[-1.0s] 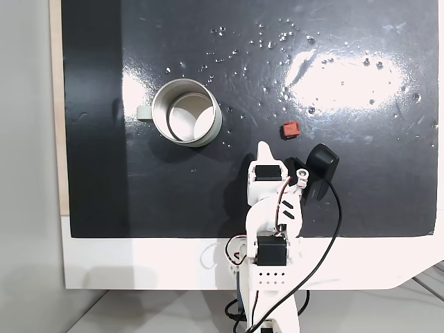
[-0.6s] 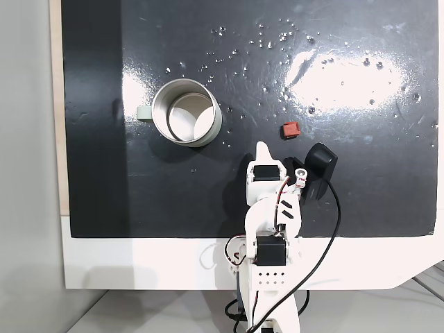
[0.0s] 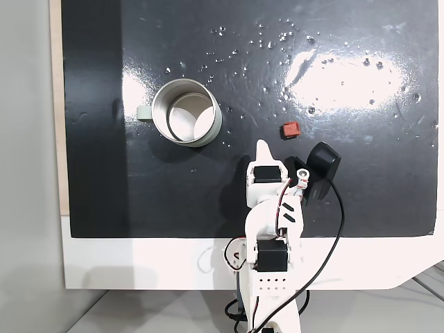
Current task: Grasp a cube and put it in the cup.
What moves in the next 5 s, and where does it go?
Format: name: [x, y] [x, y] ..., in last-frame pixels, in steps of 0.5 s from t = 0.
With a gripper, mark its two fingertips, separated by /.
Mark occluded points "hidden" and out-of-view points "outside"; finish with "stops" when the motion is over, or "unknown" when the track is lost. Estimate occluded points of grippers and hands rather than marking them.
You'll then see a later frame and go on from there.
gripper: [266, 144]/[266, 144] [290, 137]/[290, 137] [308, 126]/[308, 126] [300, 128]/[300, 128] [298, 134]/[298, 121] [298, 140]/[298, 116] [295, 141]/[295, 119] [294, 140]/[294, 123] [295, 141]/[295, 135] [298, 135]/[298, 129] [294, 127]/[294, 121]

